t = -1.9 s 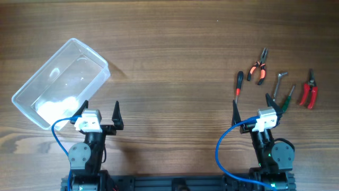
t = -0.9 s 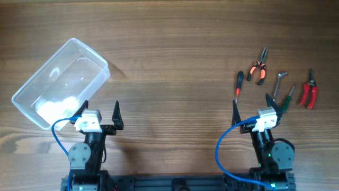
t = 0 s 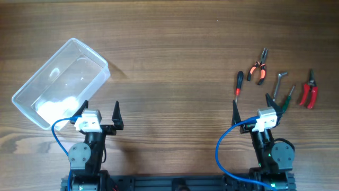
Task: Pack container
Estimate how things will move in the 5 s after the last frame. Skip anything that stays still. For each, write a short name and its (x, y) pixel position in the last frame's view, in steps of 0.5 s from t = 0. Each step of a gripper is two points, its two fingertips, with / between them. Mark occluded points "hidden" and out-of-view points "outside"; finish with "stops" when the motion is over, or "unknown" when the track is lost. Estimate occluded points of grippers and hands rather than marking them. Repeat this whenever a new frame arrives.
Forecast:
clear plastic container: (61, 84) (61, 84) (61, 84) (61, 84) (63, 80) (65, 76) (98, 77) (151, 80) (172, 83) stops
robot's left gripper: (88, 101)/(116, 102) (85, 104)/(111, 100) (53, 98)/(81, 80) (24, 124)/(41, 95) (24, 122)/(43, 100) (39, 115)/(42, 112) (50, 96)/(51, 96) (126, 77)/(127, 77) (125, 87)/(136, 87) (99, 60)/(128, 59) (79, 66)/(109, 61)
robot's right gripper: (234, 101)/(264, 94) (236, 99)/(263, 96) (235, 64)/(264, 65) (230, 64)/(256, 66) (230, 69)/(256, 72) (233, 70)/(253, 71) (235, 68)/(260, 70) (251, 62)/(280, 70) (250, 65)/(280, 72) (249, 70)/(278, 79) (234, 76)/(256, 87)

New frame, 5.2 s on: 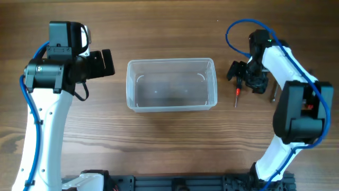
black and red screwdriver: (238, 88) (238, 88) (239, 89) hidden (175, 92) (169, 94) stops
orange and black pliers: hidden (259, 67) (259, 67) hidden (259, 67) (259, 67) (259, 67) (259, 67) (259, 66) (257, 63) (239, 64)
robot's left gripper: (79, 66)/(109, 61) (79, 66)/(109, 62) (79, 66)/(109, 62) (51, 74)/(79, 60) (52, 75)/(78, 60) (52, 75)/(78, 60) (52, 77)/(79, 61) (53, 78)/(79, 63) (54, 81)/(81, 66) stops
robot's right gripper: (230, 80)/(252, 91) (235, 83)/(245, 87) (238, 86)/(241, 86) (220, 49)/(223, 48) (170, 86)/(170, 83) (167, 79)/(175, 67) (254, 29)/(279, 42) (241, 53)/(263, 62) (238, 63)/(257, 72) (247, 67)/(249, 68) (235, 60)/(238, 60)

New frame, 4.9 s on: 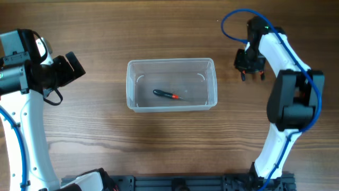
black and red screwdriver: (168, 95) (168, 95) (168, 95) (169, 94) (169, 94) (169, 94) (169, 94) (169, 94) (162, 98) (154, 103) (154, 103)
orange and black pliers: (253, 64) (184, 62) (170, 81) (174, 88) stops
metal socket wrench: hidden (279, 85) (279, 85) (279, 85) (279, 85) (279, 85) (274, 85) (268, 85) (224, 89) (173, 94) (173, 92)
robot's right gripper: (241, 69)/(243, 70) (188, 69)/(190, 67) (178, 93)/(180, 90) (184, 66)/(205, 49) (285, 53)/(310, 68) (266, 74)/(288, 85) (268, 82)/(282, 88) (275, 86)/(275, 86) (214, 52)/(215, 52) (177, 91)/(178, 88) (206, 46)/(215, 40)

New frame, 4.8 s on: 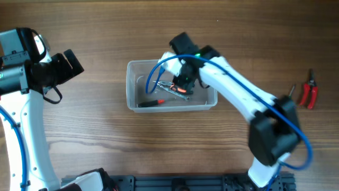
green screwdriver: (288, 100) (288, 100) (288, 100) (287, 99) (287, 99) hidden (184, 94) (178, 102) (176, 104) stops
robot's right gripper: (181, 79)/(182, 76) (283, 61)/(312, 76) (275, 92)/(297, 108) (274, 97)/(290, 108) (284, 101)/(285, 101) (256, 69)/(258, 69) (180, 83)/(181, 81) (178, 98)/(186, 79) (278, 45)/(308, 56) (296, 79)/(318, 95) (287, 86)/(308, 100)

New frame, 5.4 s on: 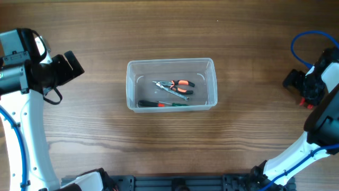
red-handled snips: (310, 91) (295, 73) (281, 55) (266, 37) (174, 76) (176, 91) stops
robot's left gripper: (52, 81)/(79, 66) (54, 85)/(81, 70) (54, 85)/(81, 70) (54, 85)/(81, 70) (54, 85)/(81, 70) (54, 85)/(81, 70) (63, 28)/(94, 23) (68, 37)/(104, 37) (79, 99)/(109, 97) (81, 102)/(110, 100) (82, 104)/(111, 102)
robot's right gripper: (286, 86)/(307, 100) (294, 85)/(306, 93) (299, 89)/(300, 89) (258, 42)/(260, 42) (181, 83)/(182, 82) (179, 91)/(185, 82) outside (292, 30)/(336, 28) (263, 102)/(296, 105) (261, 106)/(293, 108) (261, 116)/(296, 117)

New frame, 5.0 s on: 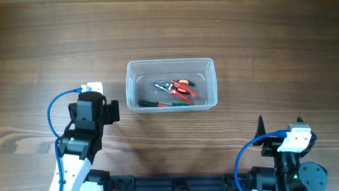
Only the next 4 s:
robot's left gripper: (82, 104)/(111, 102) (83, 104)/(111, 103) (83, 104)/(111, 103) (82, 104)/(111, 103) (80, 98)/(111, 98) (76, 98)/(105, 95) (82, 103)/(109, 99) stops
robot's right gripper: (261, 116)/(296, 117) (247, 96)/(280, 94) (242, 98)/(273, 95) stops

